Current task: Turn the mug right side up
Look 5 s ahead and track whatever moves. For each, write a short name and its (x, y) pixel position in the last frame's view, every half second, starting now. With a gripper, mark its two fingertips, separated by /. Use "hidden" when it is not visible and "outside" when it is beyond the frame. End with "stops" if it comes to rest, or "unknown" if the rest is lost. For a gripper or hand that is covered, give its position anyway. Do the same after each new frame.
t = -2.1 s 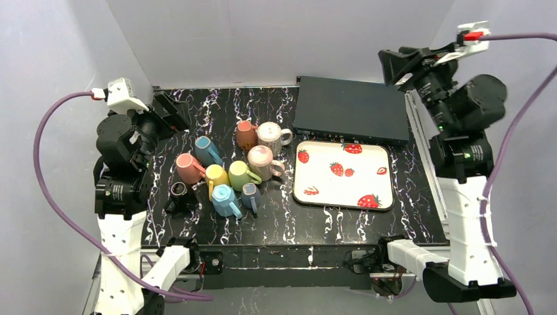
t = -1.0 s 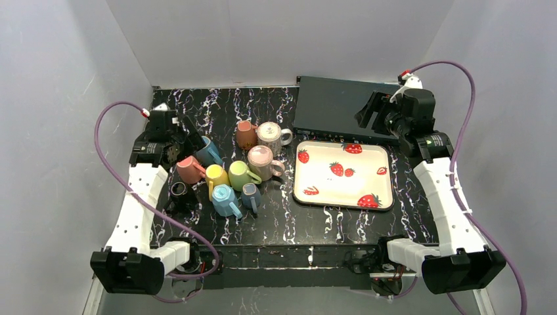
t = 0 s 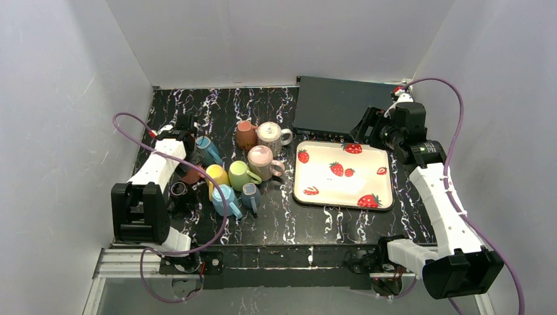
salmon pink mug: (189, 168) (190, 162) (190, 162) (187, 161) (184, 143) (214, 100) (247, 92) (257, 91) (258, 89) (284, 86) (350, 111)
robot's left gripper: (183, 174)/(194, 164) (186, 164)/(195, 159) (189, 165)/(195, 161) (191, 166)/(194, 165) (180, 148)/(183, 146) (218, 116)/(220, 114) (252, 107)/(253, 105) (256, 107)/(257, 105) (255, 109)/(256, 107) (244, 122)/(254, 114) (224, 143)/(240, 136)
robot's right gripper: (351, 132)/(370, 137) (351, 135)/(370, 140) (351, 137)/(370, 143) (350, 137)/(368, 142) (341, 134)/(356, 140) (327, 124)/(334, 134) (267, 132)/(269, 136) (263, 108)/(262, 112) (258, 107)/(258, 107) (287, 100)/(287, 100) (349, 127)/(350, 127)

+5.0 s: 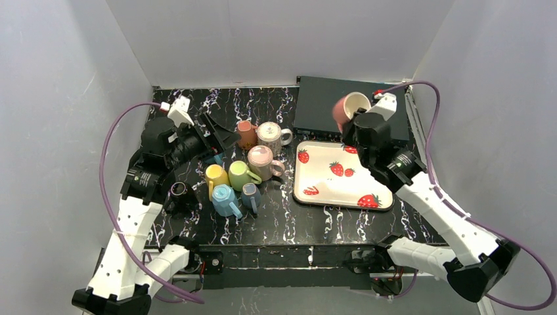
salmon pink mug: (350, 111) hidden hidden hidden hidden hidden hidden (379, 146) stops
robot's left gripper: (225, 143)/(240, 135) (218, 164)/(234, 155) (214, 167)/(230, 157) (215, 167)/(231, 157) (220, 165)/(236, 155) (219, 164)/(236, 155) (218, 166)/(235, 158) (212, 165)/(231, 158) (210, 161)/(230, 153) (207, 153)/(228, 147) (204, 146)/(225, 139)
robot's right gripper: (346, 124)/(348, 125) (378, 161)/(380, 162) (373, 158)/(375, 159) (366, 151)/(380, 159) (367, 146)/(375, 151) (370, 149)/(380, 155) (360, 155)/(370, 161) (357, 143)/(366, 150) (357, 141)/(369, 148) (364, 145)/(377, 154) (370, 145)/(384, 155)

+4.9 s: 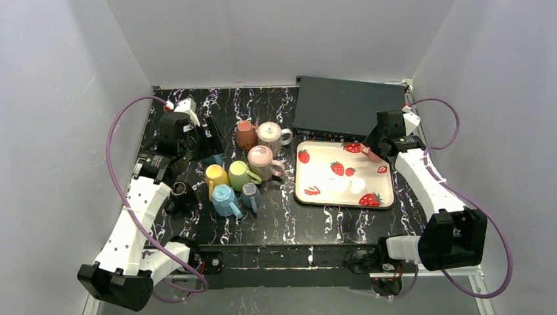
blue mug with red flower: (210, 149) (210, 149) (210, 149) (210, 149) (210, 149) (210, 149) (209, 148) (212, 128) (231, 87) (255, 81) (266, 79)
robot's left gripper: (206, 148)/(226, 142) (197, 144)/(219, 136) (198, 145)/(220, 138) (194, 149)/(216, 142) (195, 163)/(216, 154) (206, 165)/(220, 157) (209, 153)/(211, 151) (208, 137)/(211, 136) (241, 96)/(243, 95) (262, 94)/(263, 92) (262, 94)/(264, 92)
robot's right gripper: (370, 144)/(383, 153) (371, 141)/(386, 152) (370, 139)/(386, 149) (368, 137)/(385, 147) (364, 132)/(384, 142) (357, 129)/(376, 138) (354, 131)/(372, 139) (347, 131)/(366, 139) (316, 121)/(324, 131) (284, 114)/(285, 120) (267, 97)/(264, 103)

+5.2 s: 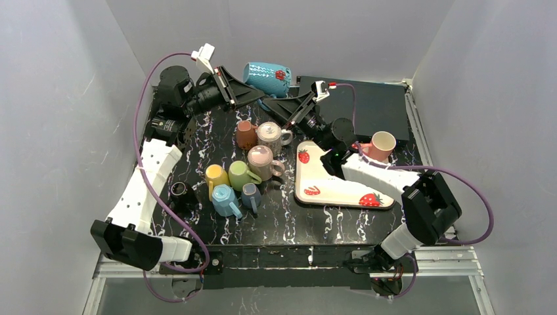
blue mug with red flower: (267, 80) (268, 85) (295, 95) (322, 107) (348, 151) hidden hidden hidden hidden hidden hidden
robot's left gripper: (263, 94)/(264, 93) (260, 99)/(262, 98) (248, 111)/(261, 107) (222, 129)/(246, 127) (221, 145)/(244, 142) (220, 147)/(243, 144) stops
robot's right gripper: (264, 99)/(262, 103) (264, 101)/(264, 102) (274, 104)/(274, 105) (322, 120)/(324, 121) (349, 162)/(352, 162) (369, 174)/(371, 175) (377, 175)/(379, 176) (374, 173)/(376, 175) (372, 166)/(378, 171) (376, 165)/(384, 171) (381, 167)/(384, 169)

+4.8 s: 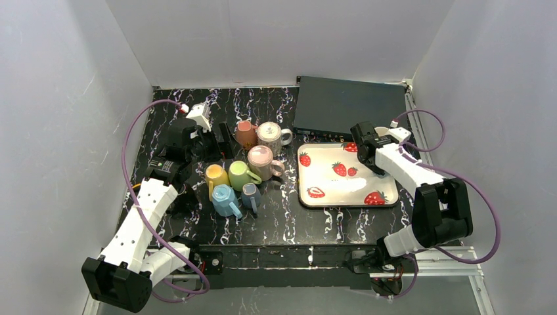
light green mug: (242, 175) (242, 175) (242, 175) (242, 175) (242, 175) (242, 175) (242, 175) (241, 175) (240, 173) (238, 170) (236, 159)
robot's left gripper: (217, 149)/(241, 146) (217, 149)/(241, 146) (222, 152)/(245, 149) (229, 151)/(249, 149) (234, 159)/(253, 153) (225, 160)/(245, 154) (220, 166)/(241, 160) (209, 164)/(229, 157) (207, 165)/(228, 158) (204, 166)/(225, 159) (199, 164)/(221, 156)
robot's right gripper: (381, 167)/(383, 169) (381, 168)/(384, 170) (379, 161)/(395, 173) (376, 153)/(390, 160) (313, 143)/(327, 141) (279, 174)/(293, 167) (266, 174)/(278, 166) (251, 181)/(260, 174) (241, 179)/(251, 170) (242, 176)/(248, 171) (243, 168)/(243, 168)

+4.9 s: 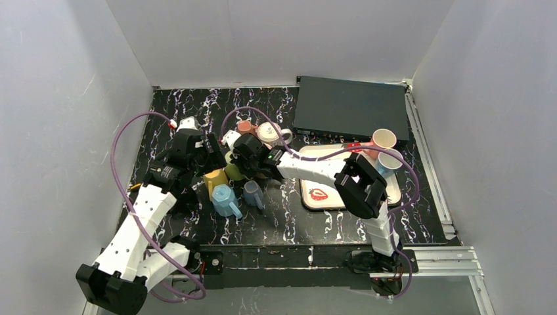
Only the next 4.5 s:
light green mug: (237, 166) (234, 131) (232, 97) (245, 79) (253, 75) (260, 71) (261, 71) (263, 74) (288, 97) (344, 150)
robot's left gripper: (201, 165)/(223, 158) (191, 160)/(218, 151) (201, 144)/(226, 140) (238, 116)/(251, 113) (250, 99)/(254, 95) (258, 98)/(259, 94) (261, 95)/(261, 94) (258, 93)/(259, 92) (286, 120)/(288, 120) (333, 171)/(335, 172)
robot's right gripper: (243, 169)/(243, 169) (239, 157)/(239, 157) (239, 107)/(239, 107) (256, 96)/(256, 96) (267, 90)/(267, 90) (266, 89)/(266, 89) (265, 88)/(265, 88) (278, 97)/(284, 97) (337, 106)/(356, 110) (369, 99)/(388, 102)

